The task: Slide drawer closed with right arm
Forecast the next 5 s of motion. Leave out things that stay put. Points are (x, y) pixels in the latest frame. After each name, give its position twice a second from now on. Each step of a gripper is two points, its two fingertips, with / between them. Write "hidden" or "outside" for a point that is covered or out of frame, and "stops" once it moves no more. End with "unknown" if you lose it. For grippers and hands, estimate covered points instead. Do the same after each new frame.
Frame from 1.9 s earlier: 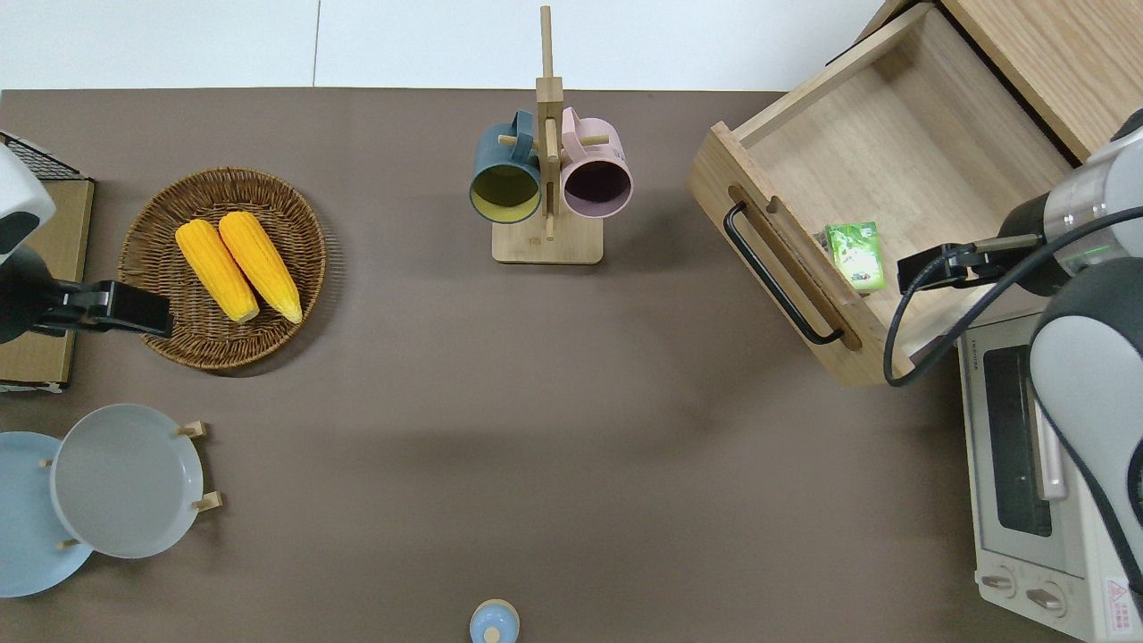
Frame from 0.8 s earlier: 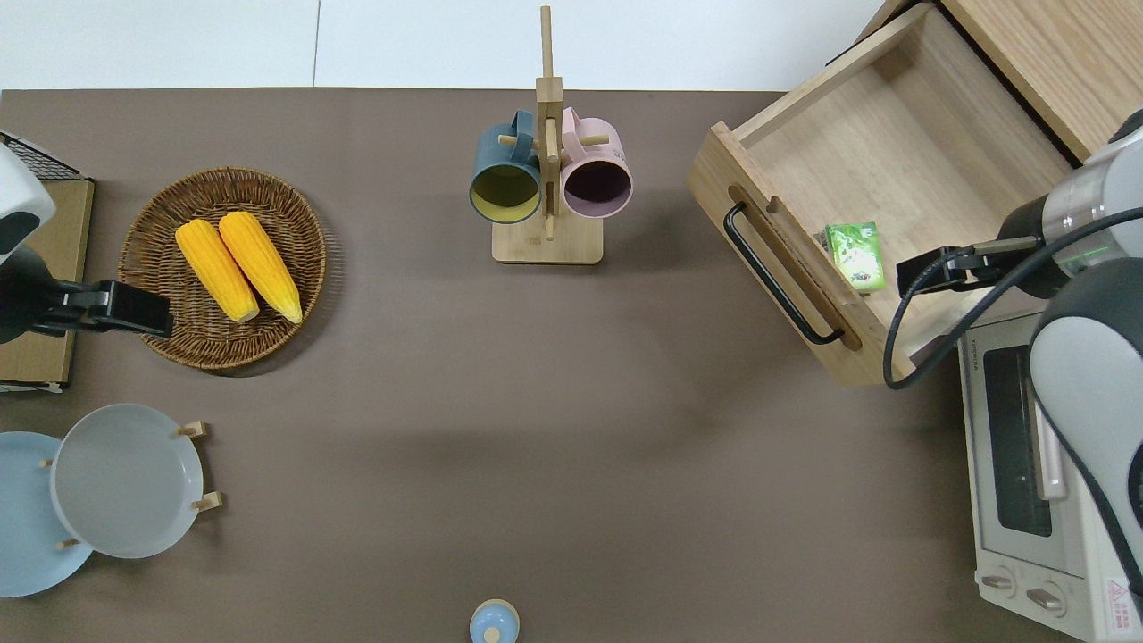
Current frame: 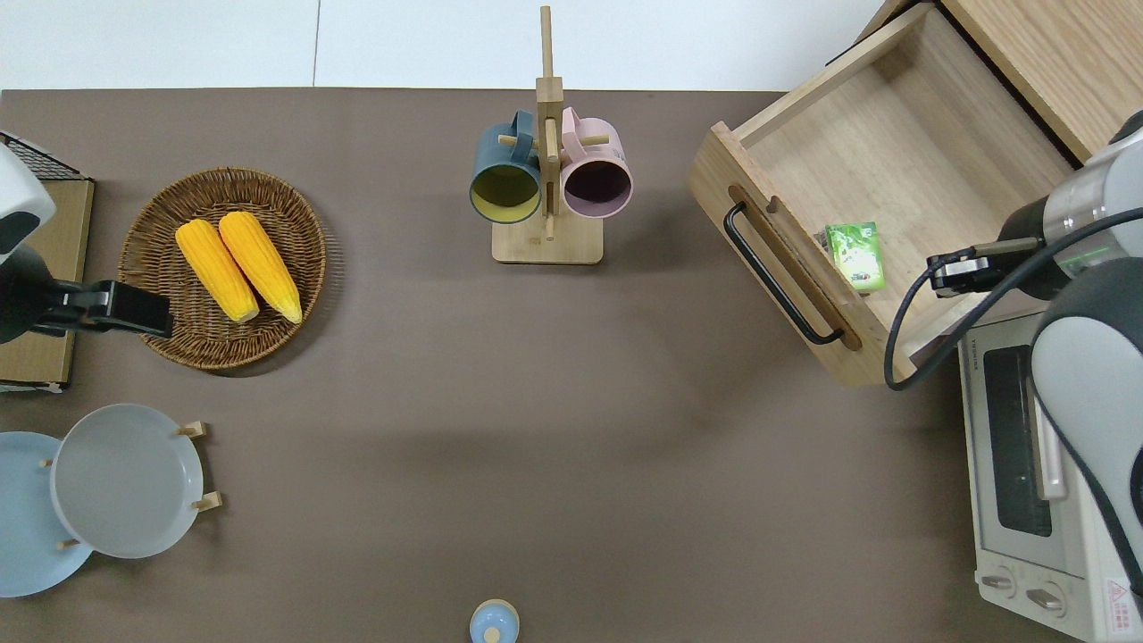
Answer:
right gripper: (929, 263)/(932, 288) (945, 266)/(949, 291) (970, 278)/(973, 303) (995, 315)/(997, 340) (936, 340)/(938, 365) (827, 352)/(828, 377) (735, 332)/(736, 355) (721, 289)/(727, 308) (738, 279)/(746, 295) (756, 267)/(765, 281) (779, 261)/(788, 276)

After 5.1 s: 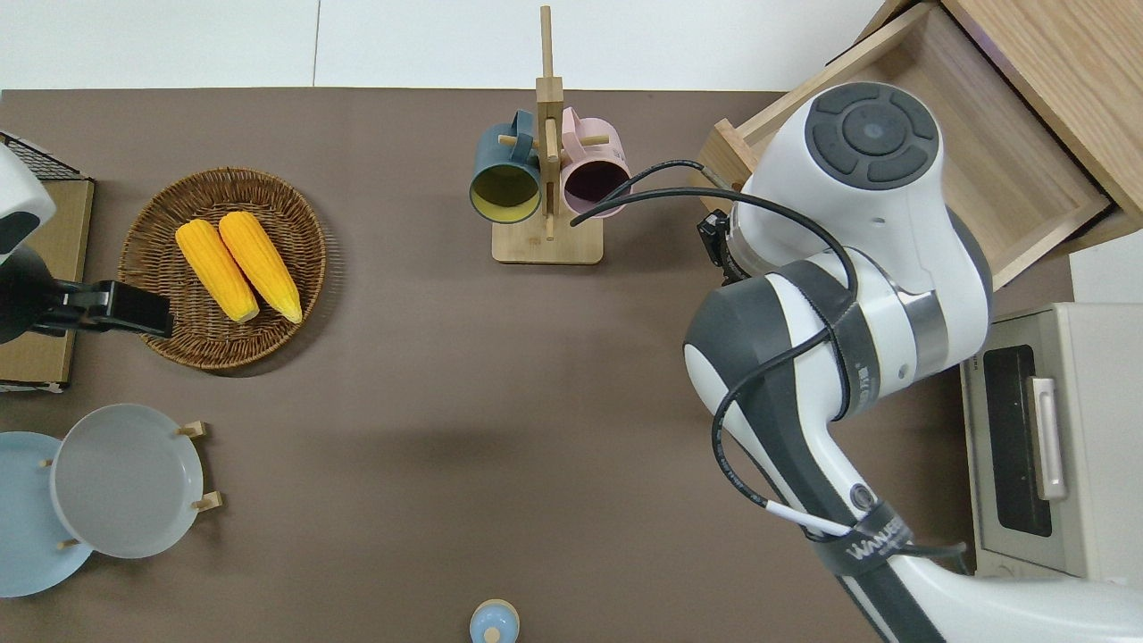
wooden drawer with black handle: (897, 191) (922, 173) (950, 152) (987, 127) (1021, 102) (1053, 80) (1069, 68) (1078, 62) stops
right gripper: (782, 261)/(791, 275) (809, 242)/(818, 257) (839, 221)/(848, 236) (876, 195)/(885, 209) (912, 170)/(921, 184) (944, 146)/(953, 160) (961, 135)/(970, 149) (970, 128)/(979, 142) (968, 128)/(977, 142) (944, 137)/(953, 153) (893, 171)/(902, 189)

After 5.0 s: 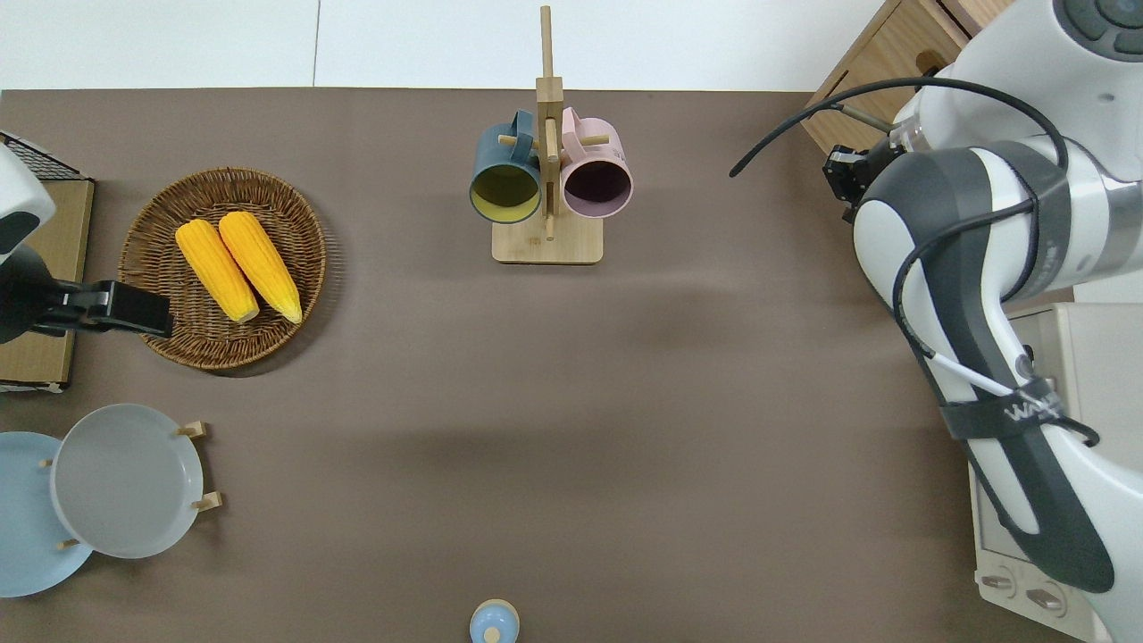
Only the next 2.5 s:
right gripper: (893, 171)/(902, 189) (900, 235)/(907, 257) (932, 277)/(936, 302) (916, 277)/(918, 304) (897, 279)/(898, 305) (897, 279)/(898, 305)

